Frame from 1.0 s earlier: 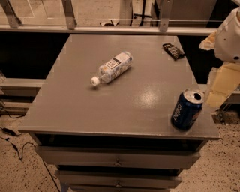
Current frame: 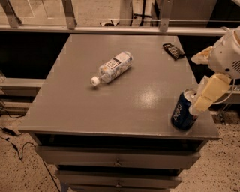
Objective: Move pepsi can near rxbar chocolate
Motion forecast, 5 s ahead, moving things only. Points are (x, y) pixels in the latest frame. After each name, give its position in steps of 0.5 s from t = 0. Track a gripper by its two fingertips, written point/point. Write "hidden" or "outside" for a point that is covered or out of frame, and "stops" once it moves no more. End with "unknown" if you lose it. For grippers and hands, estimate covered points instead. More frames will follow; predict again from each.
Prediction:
blue Pepsi can: (187, 109) (187, 109) (187, 109) (188, 109) (187, 108) (187, 107) (185, 108) (183, 95) (180, 72) (180, 56) (181, 53)
robot gripper: (192, 112)/(192, 59) (190, 116)/(191, 66) (191, 121)/(192, 70) (190, 122)/(193, 75) (185, 119)/(188, 83) (180, 115)/(184, 90) (176, 114)/(181, 93) (174, 100)/(179, 81) (172, 77)/(177, 60) (171, 61)/(176, 44) (171, 58)/(176, 42)

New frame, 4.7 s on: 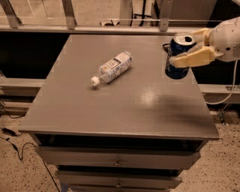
blue Pepsi can: (180, 56) (181, 52) (182, 49) (183, 47) (183, 45) (177, 44) (169, 39) (167, 39) (166, 40) (165, 40) (165, 41)
robot gripper: (171, 61)/(176, 44) (171, 57)/(176, 40) (172, 53)/(177, 38) (174, 50)/(178, 37) (175, 47)/(179, 35) (169, 45)/(173, 33) (162, 41)/(165, 30) (160, 41)/(164, 30) (159, 42)/(163, 31) (158, 42)/(162, 32) (157, 44)/(163, 31)

